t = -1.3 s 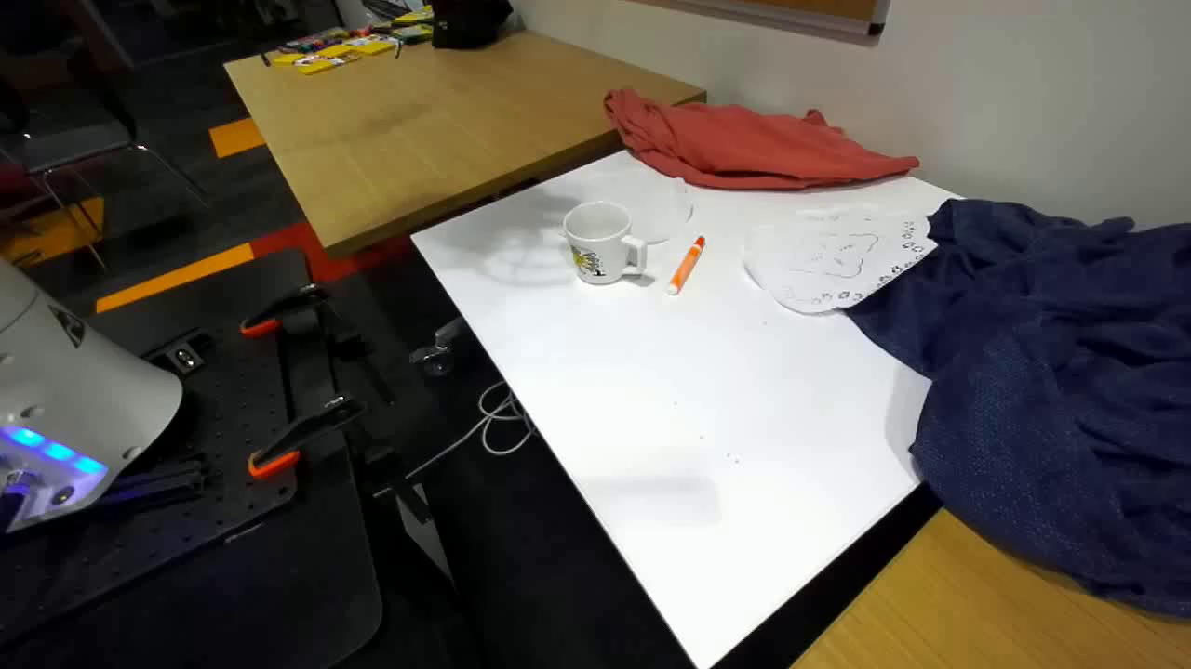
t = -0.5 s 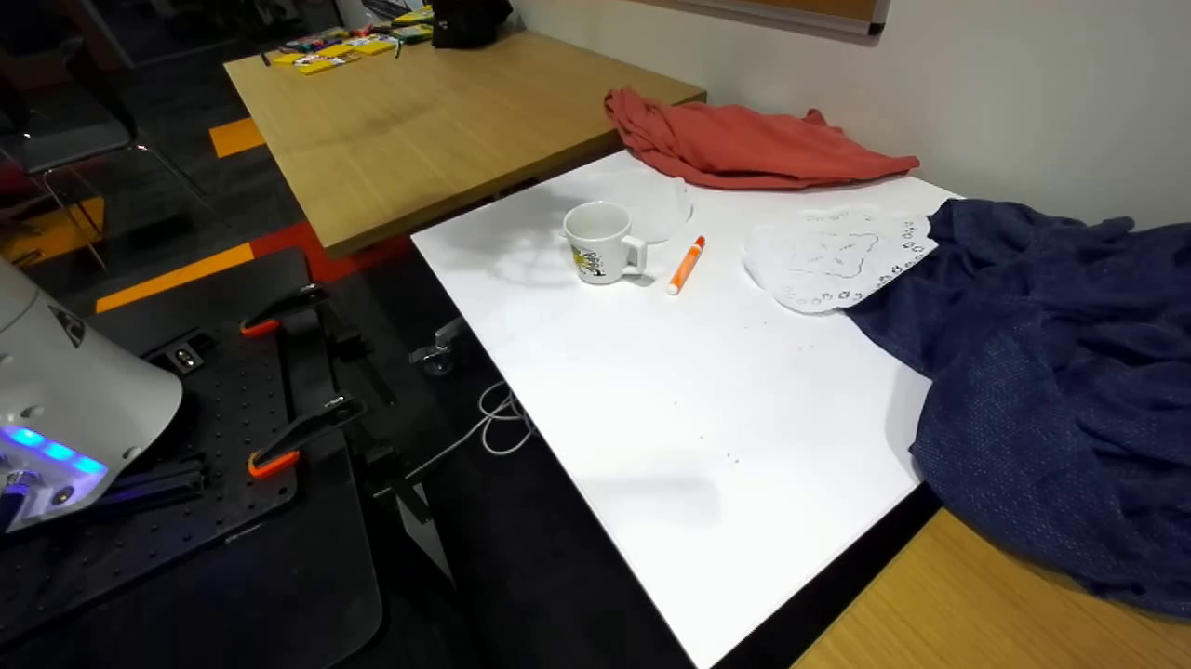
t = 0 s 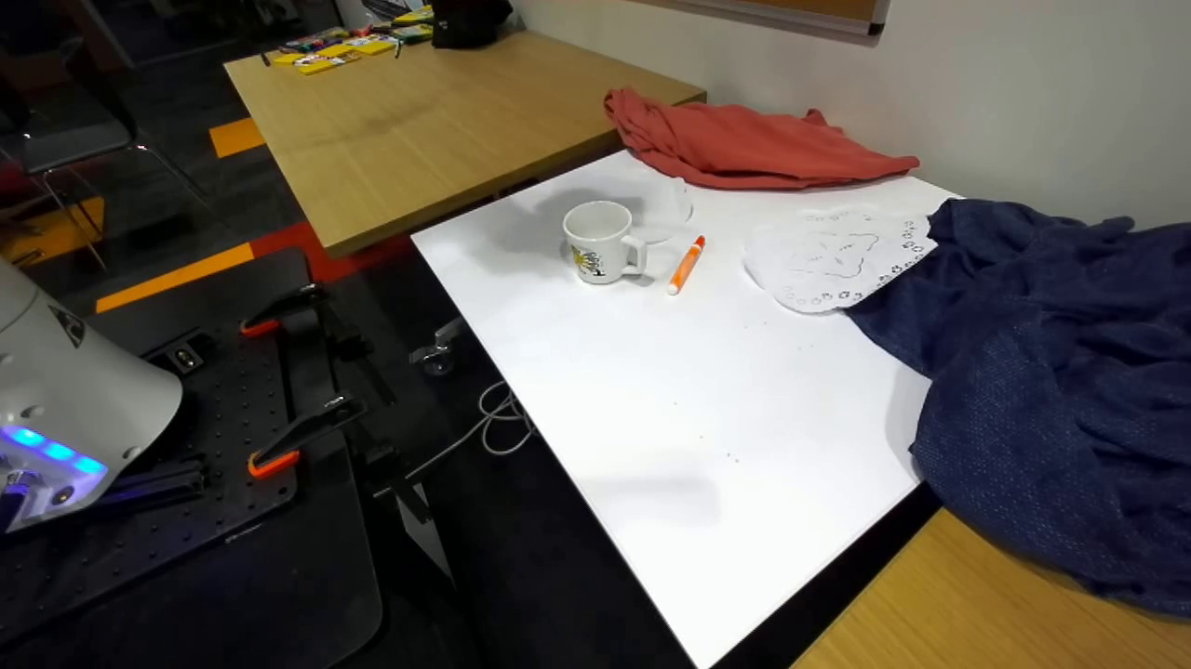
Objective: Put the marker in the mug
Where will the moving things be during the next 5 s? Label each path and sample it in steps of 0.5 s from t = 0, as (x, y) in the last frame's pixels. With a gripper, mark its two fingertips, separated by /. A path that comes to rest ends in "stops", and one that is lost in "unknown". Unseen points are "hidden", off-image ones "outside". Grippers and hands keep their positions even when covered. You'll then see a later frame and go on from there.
gripper: outside outside (618, 63)/(563, 56) (628, 74)/(572, 66) (651, 95)/(595, 87) (678, 145)/(623, 133) (684, 186)/(632, 173) (685, 198)/(634, 185) (700, 208)/(647, 196) (704, 231)/(653, 218) (708, 247)/(657, 234)

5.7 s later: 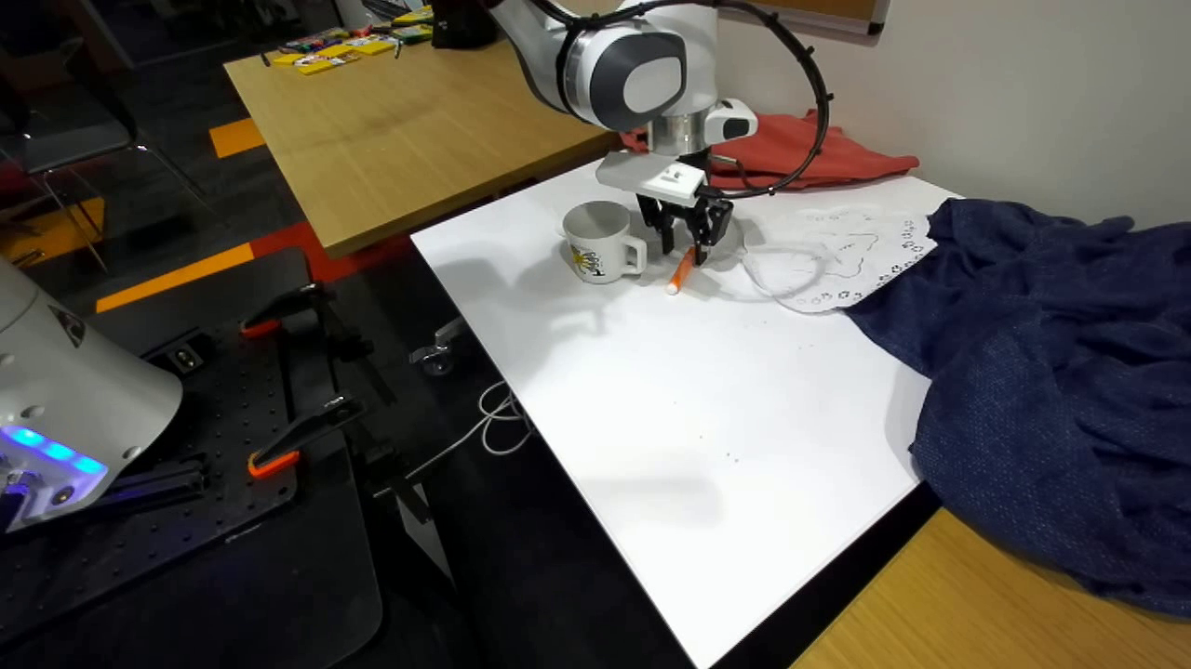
orange marker: (687, 266) (683, 262) (690, 229) (680, 187) (646, 168) (614, 165) (613, 158) (613, 145) (598, 138) (561, 138) (549, 138)
gripper: (700, 260)/(668, 251) (692, 258)/(682, 255) (708, 226)/(698, 224) (699, 178)/(688, 176) (667, 160)/(655, 158) (637, 158)/(626, 156) (633, 151)/(620, 149) (632, 137)/(618, 135) (610, 122)/(596, 121) (565, 122)/(551, 122) (553, 125)/(540, 126)

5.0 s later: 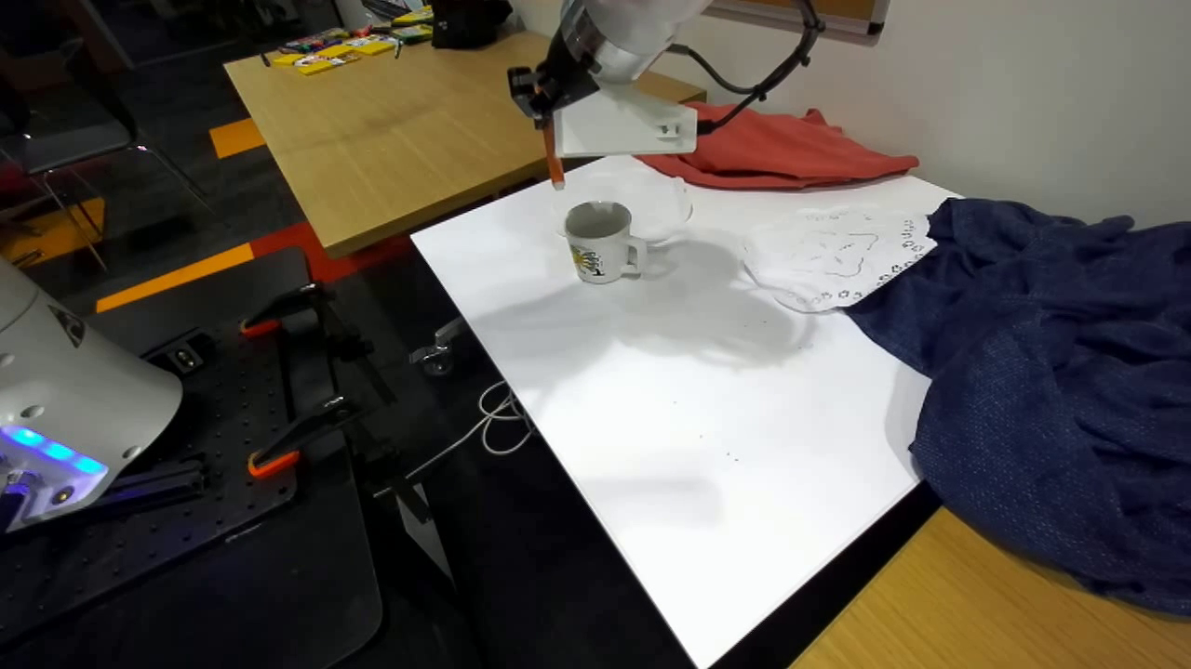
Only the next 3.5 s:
orange marker: (549, 138) (542, 136) (544, 134) (562, 149) (580, 171) (590, 191) (595, 221) (595, 225)
gripper: (553, 125)/(540, 126) (545, 124)/(532, 126) (541, 122)/(529, 125) (561, 136)/(550, 139) (581, 159)/(570, 162) (592, 181)/(581, 184) (609, 181)/(571, 188) (614, 144)/(559, 156)

